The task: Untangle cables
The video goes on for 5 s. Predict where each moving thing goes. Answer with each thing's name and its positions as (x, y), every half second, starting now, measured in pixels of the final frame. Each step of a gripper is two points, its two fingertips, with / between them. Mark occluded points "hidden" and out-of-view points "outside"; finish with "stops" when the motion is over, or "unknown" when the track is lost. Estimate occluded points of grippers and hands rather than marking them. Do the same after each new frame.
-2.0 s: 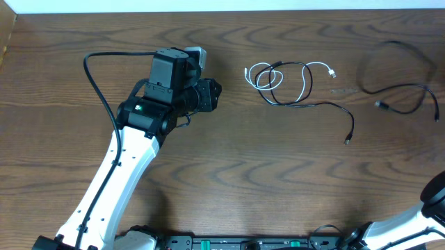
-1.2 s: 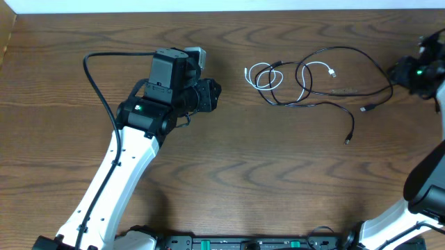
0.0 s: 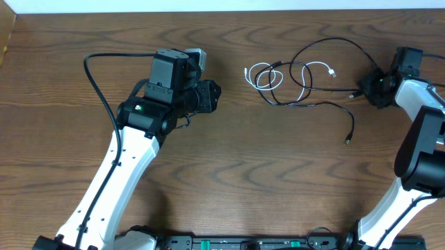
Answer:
thin black cable: (300, 94) (300, 94) (300, 94) (300, 94) (300, 94) (300, 94) (300, 94) (300, 94) (300, 94) (296, 90) (282, 83)
thick black cable: (354, 70) (353, 70) (358, 73) (386, 94) (413, 114) (419, 119) stops
robot's left gripper: (206, 90)/(220, 90) (206, 90)/(220, 90) (206, 91)/(220, 91) (206, 91)/(220, 91) (206, 91)/(220, 91) (206, 91)/(220, 91) (188, 93)/(203, 93) (158, 98)/(181, 95) (163, 108)/(186, 104) stops
robot's right gripper: (360, 84)/(366, 92) (361, 88)/(365, 93) (360, 91)/(362, 93) (410, 113)/(410, 113) outside outside (374, 76)/(392, 79) (337, 83)/(356, 82) (305, 100)/(323, 106) (308, 99)/(314, 102) (276, 91)/(276, 91)

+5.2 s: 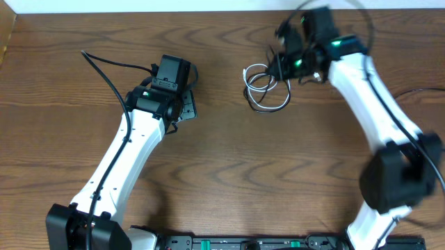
white cable: (273, 84) (273, 84) (273, 83) (283, 82) (292, 82) stops
thin black cable: (273, 80) (276, 61) (299, 64) (302, 70) (305, 77) (306, 83) (306, 87) stops
robot's left gripper: (164, 109)/(187, 106) (185, 98)/(210, 94) (192, 99)/(216, 95) (192, 99)/(216, 95) (193, 98)/(219, 94) (197, 97)/(223, 93) (196, 97)/(223, 93) (191, 99)/(218, 95) (182, 100)/(210, 95) stops
robot's right gripper: (268, 66)/(268, 66) outside outside outside outside (311, 47)/(314, 47) (300, 91)/(312, 90) (328, 77)/(341, 81) (331, 86)/(343, 88) (330, 88)/(336, 88) (332, 88)/(332, 88)

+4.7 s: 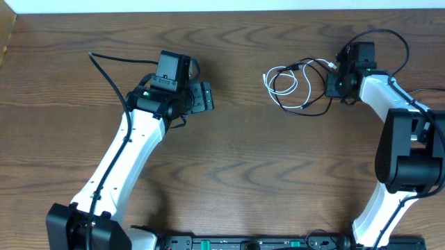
thin black cable: (305, 87) (302, 85) (311, 61) (320, 61) (298, 105) (289, 122) stops
robot's right gripper: (332, 88)/(334, 88) (326, 88)/(326, 88) (328, 13)/(328, 13) outside outside (341, 22)/(345, 23) (329, 92)/(338, 95) (316, 127)/(327, 130) (306, 110)/(317, 114) (280, 91)/(288, 97) (272, 111)/(278, 113)

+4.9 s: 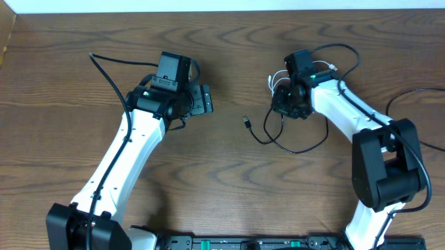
white cable: (296, 85) (296, 85) (296, 85) (296, 85) (296, 85) (296, 84) (294, 82) (280, 99) stops
thin black cable: (289, 122) (285, 121) (282, 119) (280, 119) (280, 114) (287, 82) (291, 33) (282, 49) (284, 47) stops
robot's left gripper: (181, 104)/(209, 99) (181, 104)/(209, 99) (181, 104)/(209, 99) (181, 104)/(209, 99) (181, 104)/(209, 99) (182, 100)/(210, 96) (197, 87)/(224, 84) (204, 89)/(230, 85) (250, 68)/(271, 71) (282, 55)/(300, 66) (298, 52)/(302, 54)
robot's right gripper: (275, 109)/(281, 111) (263, 108)/(269, 110) (263, 110)/(263, 110) (260, 116)/(260, 116) (254, 91)/(254, 91) (288, 49)/(288, 49) outside outside outside stops

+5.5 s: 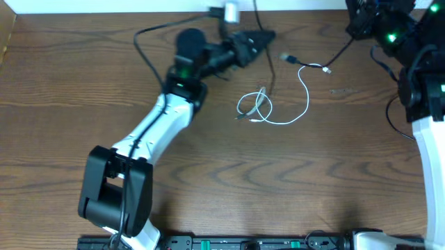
white cable: (279, 101) (243, 122) (252, 96) (246, 109) (243, 117) stops
thin black cable: (289, 42) (268, 49) (249, 40) (240, 45) (235, 49) (246, 56) (274, 70) (301, 84) (350, 91) (390, 97) (395, 102)
robot's left gripper: (269, 29)/(269, 29) (237, 3)/(237, 2) (240, 5)/(240, 4) (232, 4)/(232, 3) (249, 8)/(249, 8) (249, 9)/(249, 8) (248, 44)/(249, 43) (286, 60)/(292, 58) (247, 92)/(261, 90) (184, 98)/(198, 92) (177, 104)/(192, 99)
robot's right gripper: outside (291, 43)/(291, 43) (246, 63)/(247, 62) (245, 65)/(245, 64) (243, 64)/(244, 63) (240, 64)/(240, 64) (273, 68)/(273, 68) (316, 70)/(316, 70) (387, 66)/(387, 66) outside (411, 65)/(423, 71)

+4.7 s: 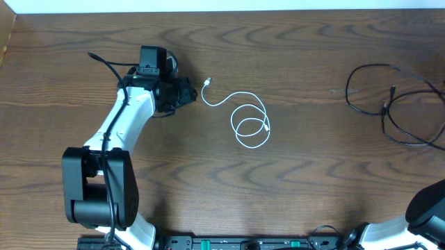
white cable: (243, 117) (243, 117) (243, 117) (242, 116) (241, 116) (241, 110) (241, 99) (242, 88) stops
robot's left gripper: (181, 99)/(196, 94) (168, 110)/(184, 105) (152, 117)/(174, 110) stops
robot's right gripper: outside (382, 64)/(396, 68) (293, 90)/(305, 86) (243, 107)/(256, 107) (233, 112)/(241, 115) (229, 111)/(229, 111) (245, 38)/(245, 38) (283, 11)/(283, 11) (266, 55)/(274, 54) (251, 79)/(259, 81) (252, 75)/(260, 77)

